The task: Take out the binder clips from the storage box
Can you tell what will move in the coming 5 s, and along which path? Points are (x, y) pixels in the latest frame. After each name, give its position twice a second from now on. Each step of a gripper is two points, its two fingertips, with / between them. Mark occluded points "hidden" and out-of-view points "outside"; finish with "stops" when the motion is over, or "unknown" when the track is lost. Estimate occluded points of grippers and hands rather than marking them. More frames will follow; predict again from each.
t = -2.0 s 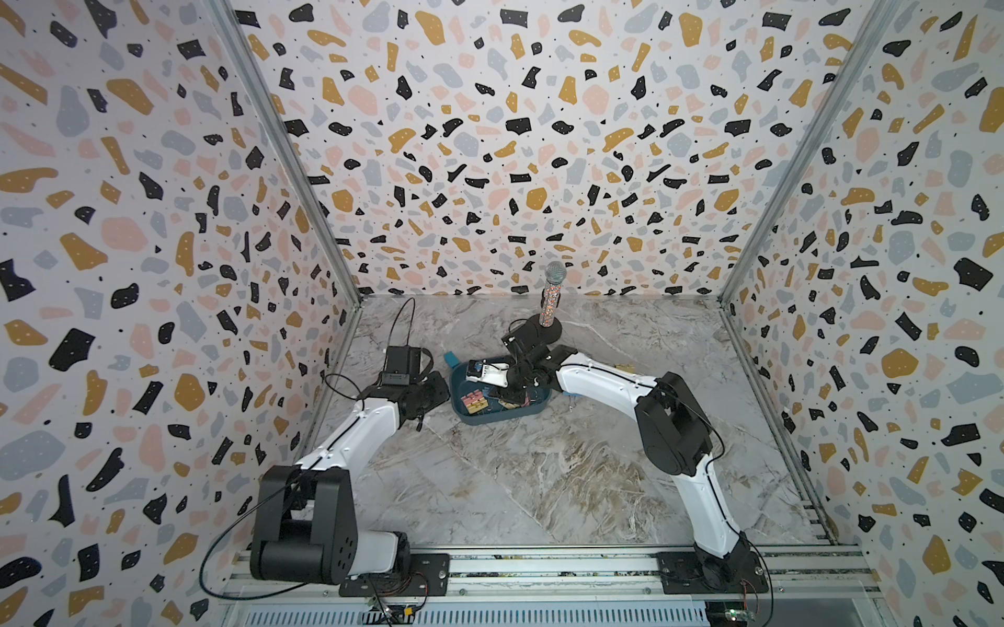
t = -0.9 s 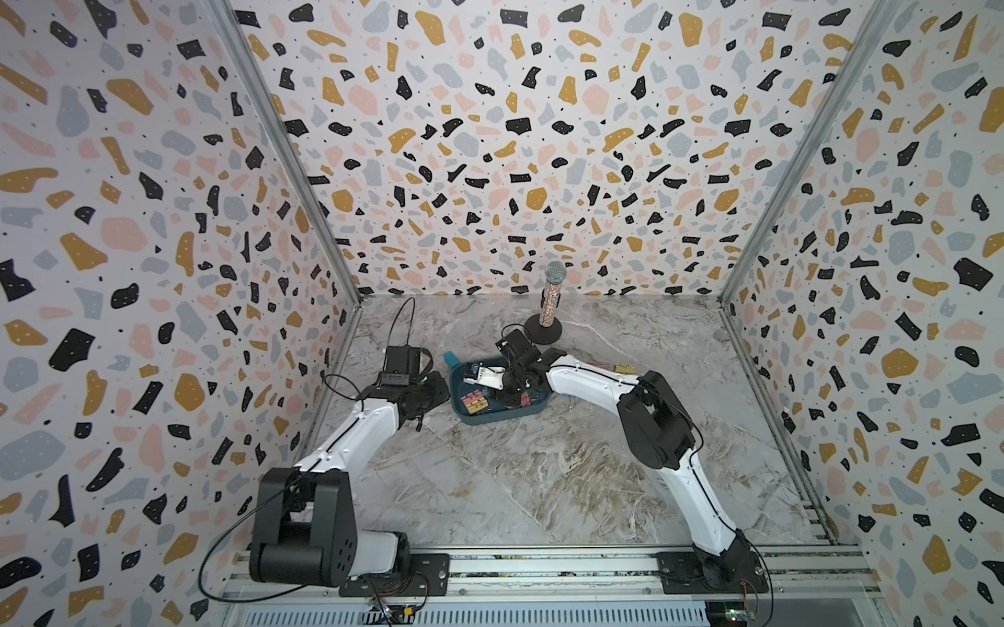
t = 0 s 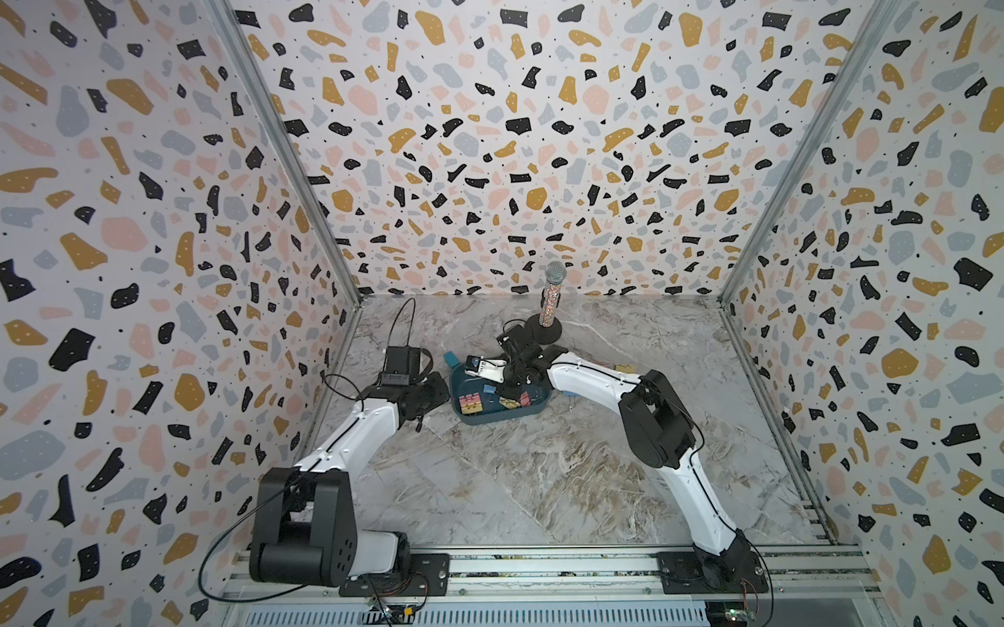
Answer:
blue binder clip: (488, 389) (501, 378) (510, 373) (538, 370) (560, 392) (563, 408) (567, 415) stops
robot's right gripper: (492, 383)/(492, 382) (499, 369)/(499, 368) (510, 365)/(511, 364) (539, 365)/(539, 364) (562, 389)/(562, 388) (568, 403)/(568, 401) (568, 413)/(568, 412) stops

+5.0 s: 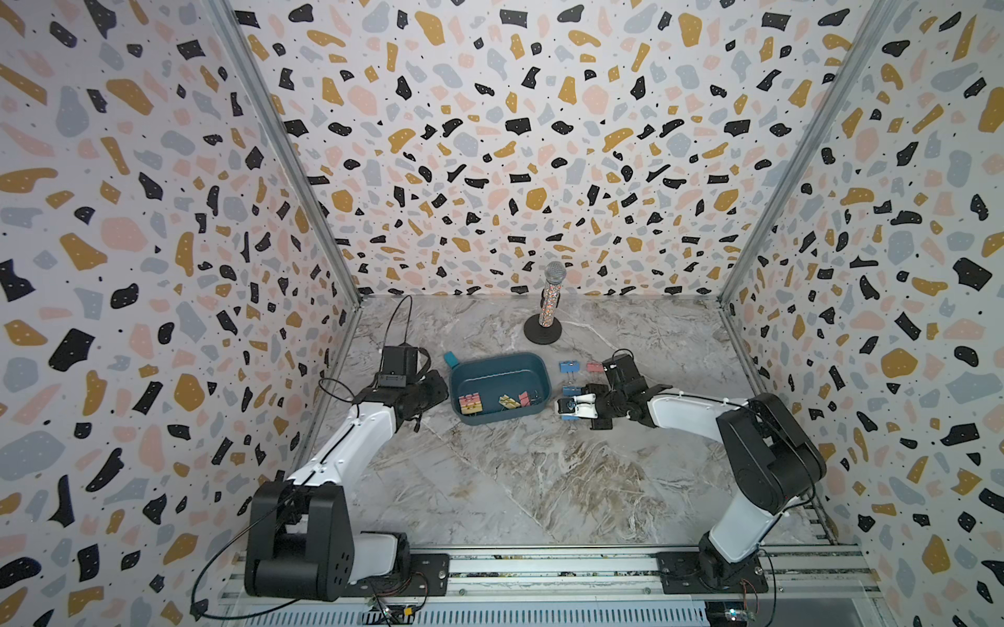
robot's right gripper: (571, 413)/(571, 410) (574, 416)/(573, 412) (576, 428)/(575, 414) (572, 418)/(573, 400) (561, 391)/(564, 373) (540, 371)/(542, 358) (508, 401)/(509, 389) (488, 405)/(488, 391) (476, 403)/(476, 388) (470, 404)/(470, 390) (468, 405)/(468, 392)

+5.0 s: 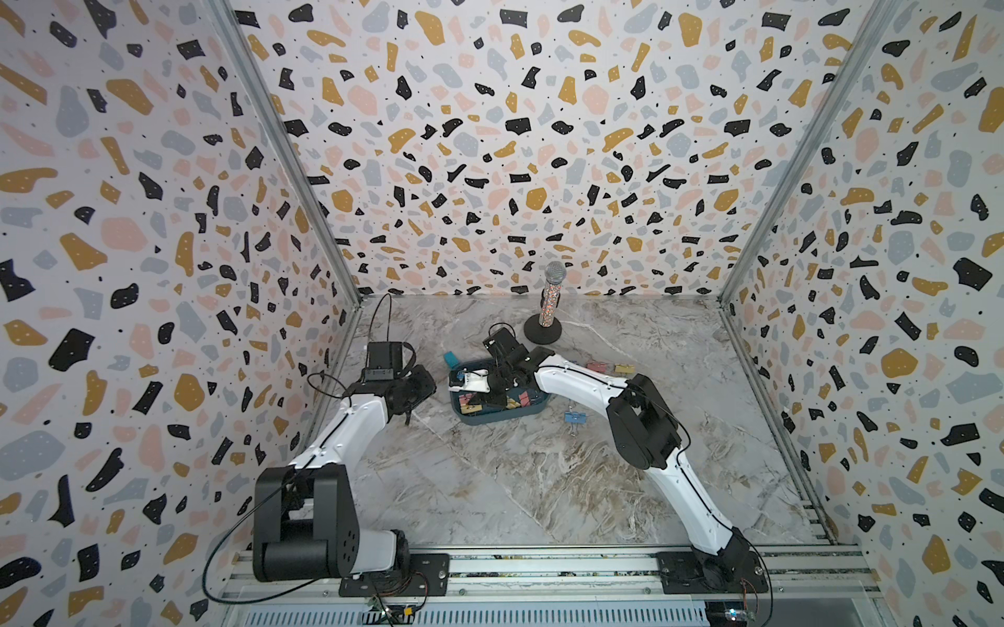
pink binder clip: (469, 400) (467, 400) (466, 399) (464, 397) (468, 390) (474, 382) (479, 378) (479, 375) (480, 369) (481, 363) (522, 350)
yellow binder clip: (471, 408) (474, 408) (474, 405) (474, 404) (477, 397) (480, 387) (488, 384) stops
robot's right gripper: (468, 405)/(468, 392) (467, 402)/(466, 393) (466, 399)/(465, 396) (465, 392)/(465, 390) (470, 380)/(470, 380) (478, 373)/(478, 372) (484, 369)/(484, 368) (483, 367)/(483, 366) (482, 361)/(482, 360) (488, 360)/(488, 359) (529, 344)/(529, 343)

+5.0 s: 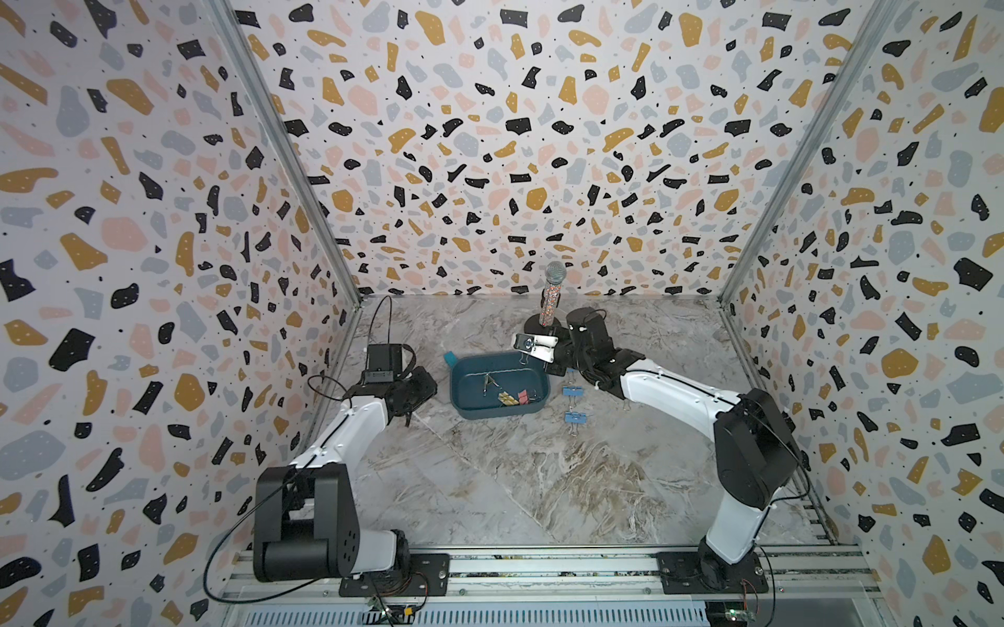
pink binder clip: (522, 350) (563, 356) (590, 375) (595, 378) (595, 387) stops
robot's right gripper: (529, 344)/(529, 343) (568, 352)/(568, 351) (594, 370)/(594, 369) (598, 374)/(598, 373) (599, 382)/(599, 381) (598, 390)/(598, 389) (601, 387)/(601, 386) (601, 388)/(601, 387) (601, 395)/(601, 387) (601, 397)/(601, 386) (602, 382)/(603, 368)

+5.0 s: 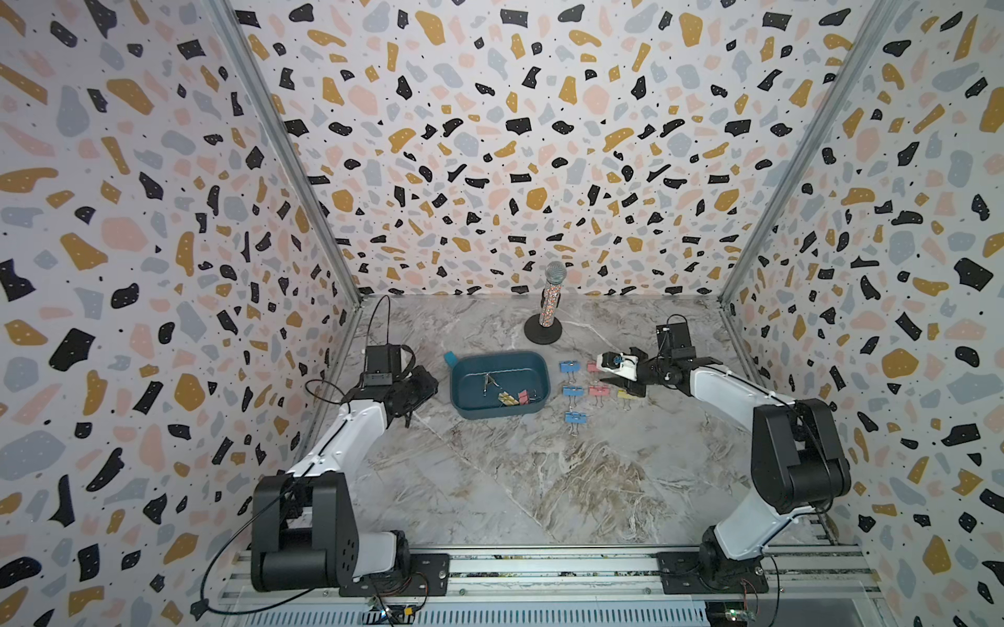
yellow binder clip: (489, 381) (489, 381) (489, 381) (489, 381) (489, 381) (489, 381) (489, 381) (489, 380) (488, 379) (490, 374) (500, 362)
robot's right gripper: (601, 380)/(603, 367) (560, 378)/(560, 365) (516, 387)/(516, 375) (504, 389)/(505, 376) (500, 390)/(502, 377) (498, 391)/(501, 379) (496, 391)/(499, 379) (495, 392)/(498, 383) (495, 387)/(496, 382) (495, 383)/(495, 382) (495, 367)/(496, 367)

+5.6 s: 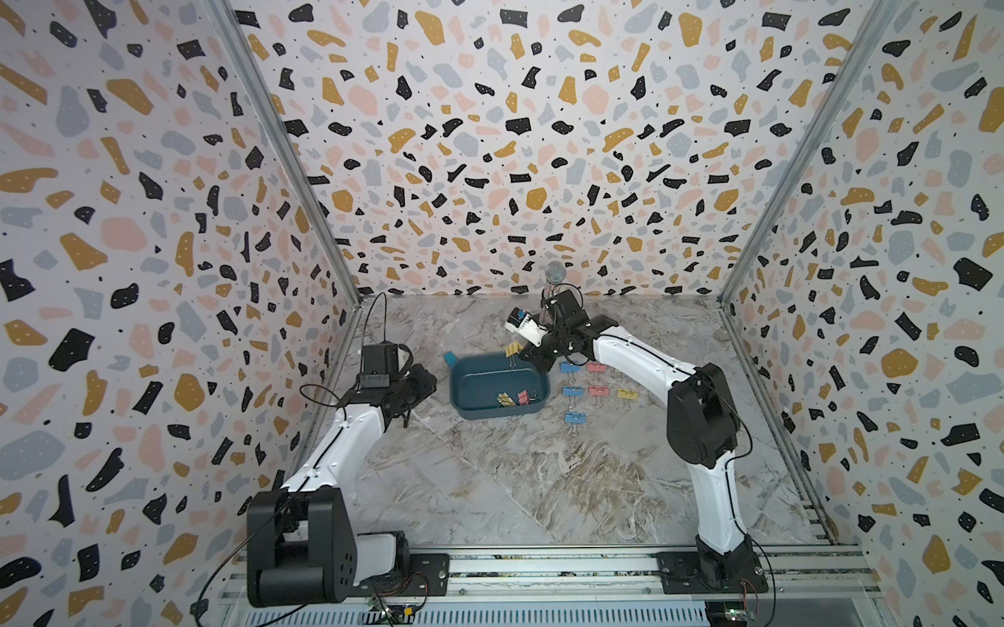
yellow binder clip: (511, 348) (547, 356) (583, 364) (603, 373) (609, 383) (608, 392) (606, 397) (604, 401) (604, 401) (604, 401) hidden
robot's right gripper: (520, 356)/(521, 356) (560, 353)/(561, 352) (610, 366)/(610, 365) (648, 388)/(649, 387) (660, 399)/(660, 398) (654, 408)/(654, 407) (651, 413)/(651, 412) (649, 419)/(650, 418) (647, 422)/(649, 417) (646, 421)/(648, 418) (640, 421)/(641, 418)

